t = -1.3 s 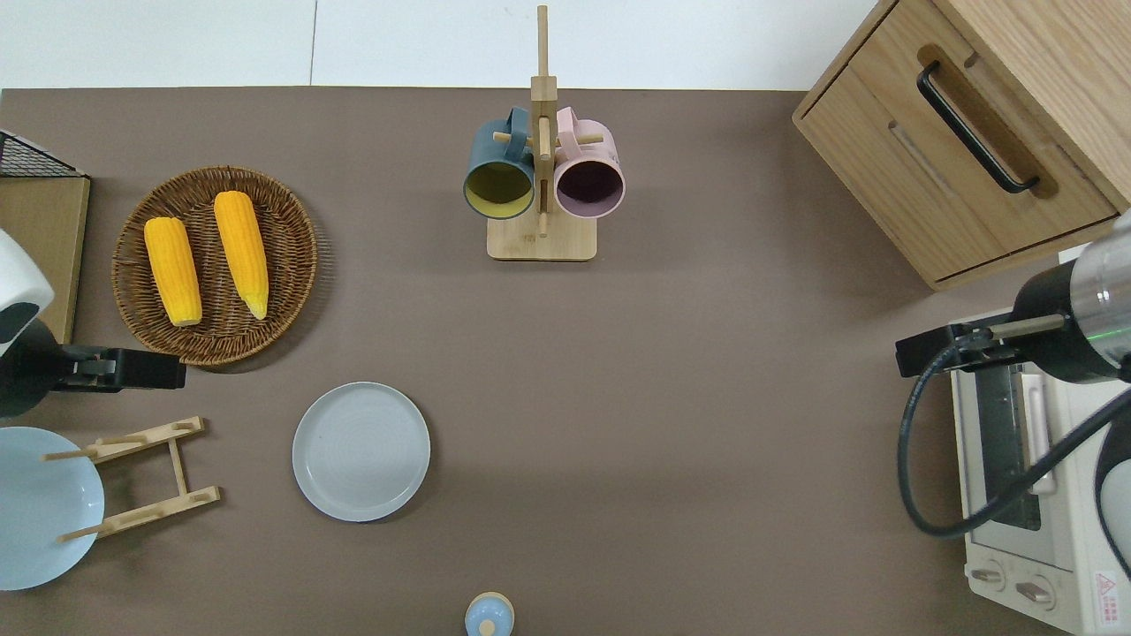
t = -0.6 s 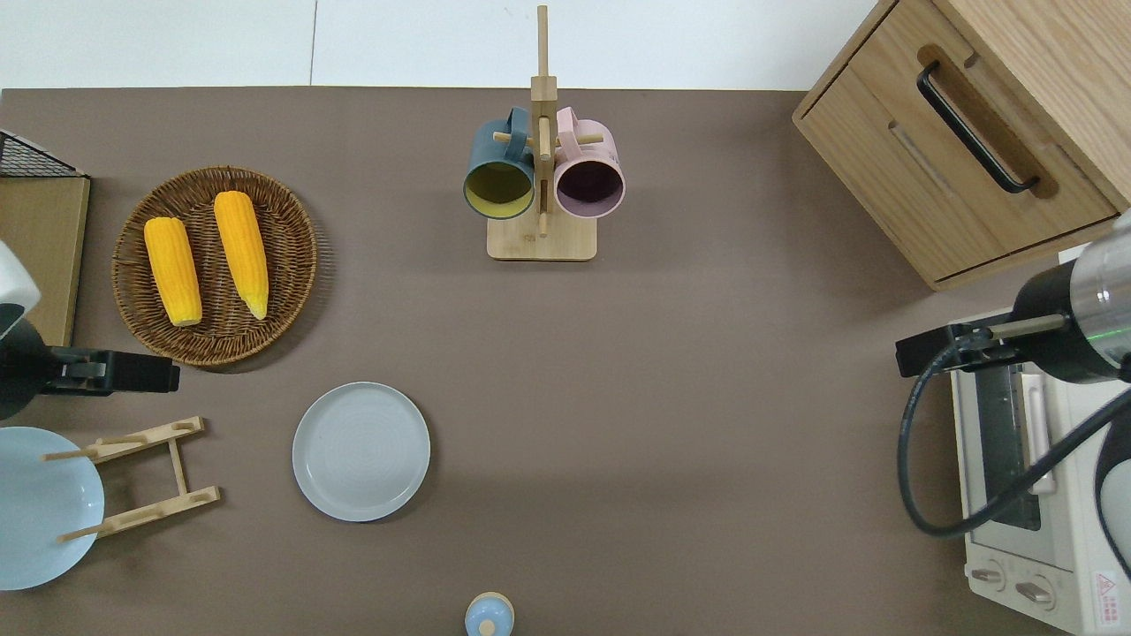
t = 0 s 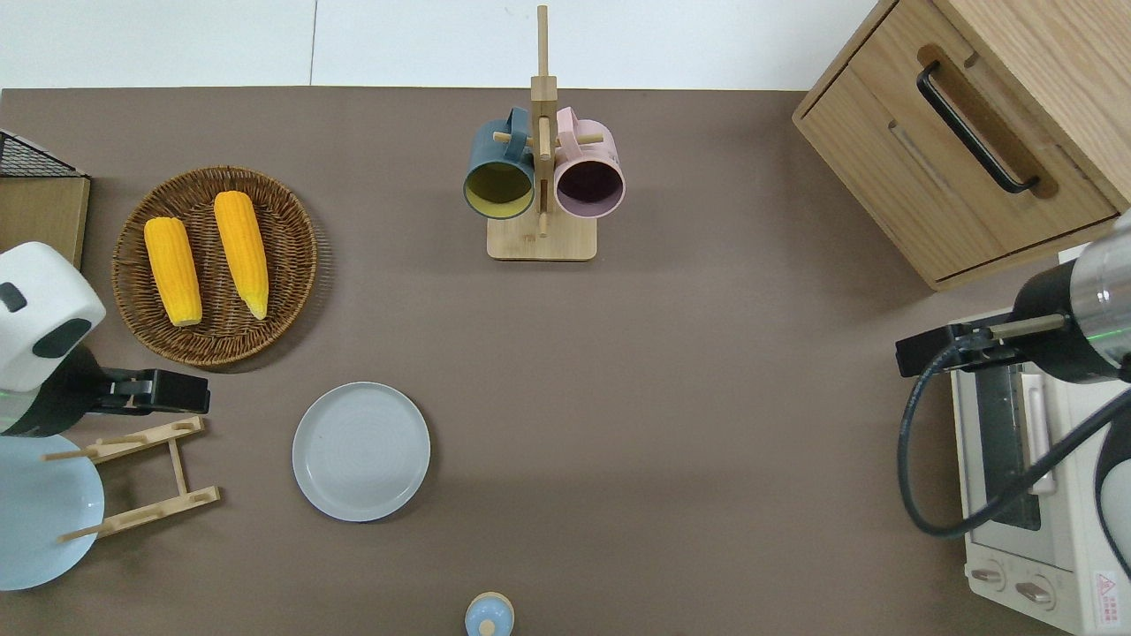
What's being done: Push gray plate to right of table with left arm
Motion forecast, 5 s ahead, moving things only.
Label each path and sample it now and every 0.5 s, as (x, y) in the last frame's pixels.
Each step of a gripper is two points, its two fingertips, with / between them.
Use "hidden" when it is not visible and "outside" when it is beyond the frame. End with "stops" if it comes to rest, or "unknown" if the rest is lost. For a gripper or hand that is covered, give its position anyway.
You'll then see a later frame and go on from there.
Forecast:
gray plate: (360, 450) (360, 450) (360, 450) (360, 450) (360, 450) (367, 455) (376, 461) (438, 454) (509, 453) (573, 456) (625, 459)
robot's left gripper: (204, 403)/(112, 404) (285, 431)/(208, 429) (316, 459)/(248, 456) (328, 463)/(264, 459) (329, 463)/(279, 460) (307, 461)/(304, 460) (317, 459)/(315, 459) (371, 458)/(369, 458) (448, 462)/(446, 463) (511, 471)/(509, 471) (568, 477)/(566, 478)

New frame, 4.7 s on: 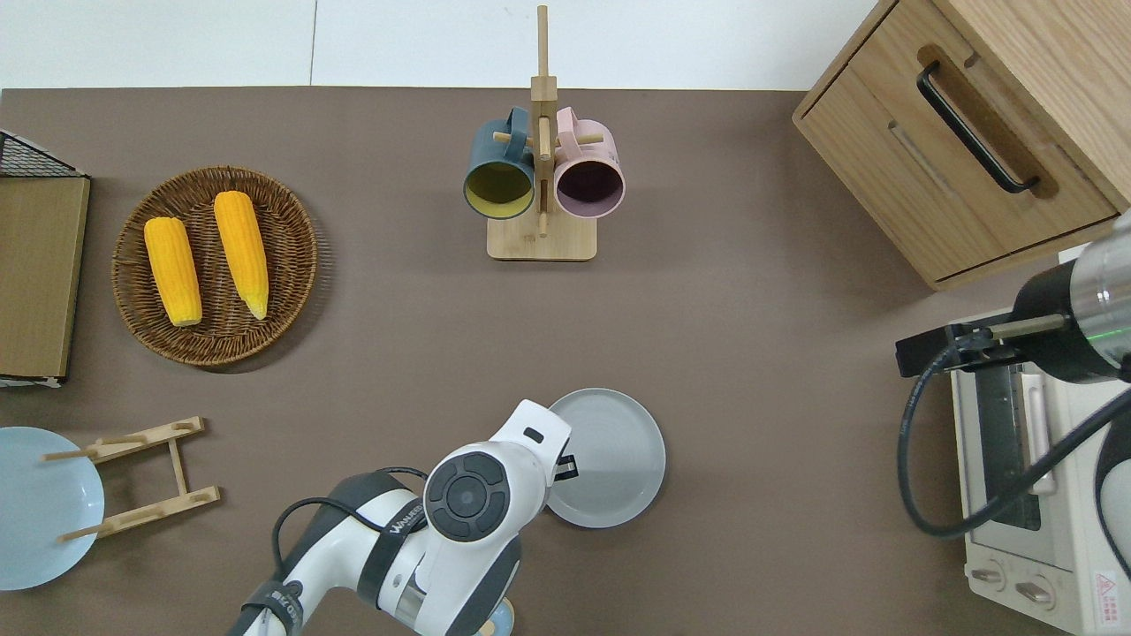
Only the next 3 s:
gray plate: (599, 458) (646, 459) (668, 456) stops
robot's left gripper: (538, 474)/(536, 475) (586, 478)/(584, 478) (606, 476)/(604, 477) (612, 473)/(594, 478) (611, 464)/(551, 478) (567, 447)/(499, 460) (458, 416)/(378, 425)

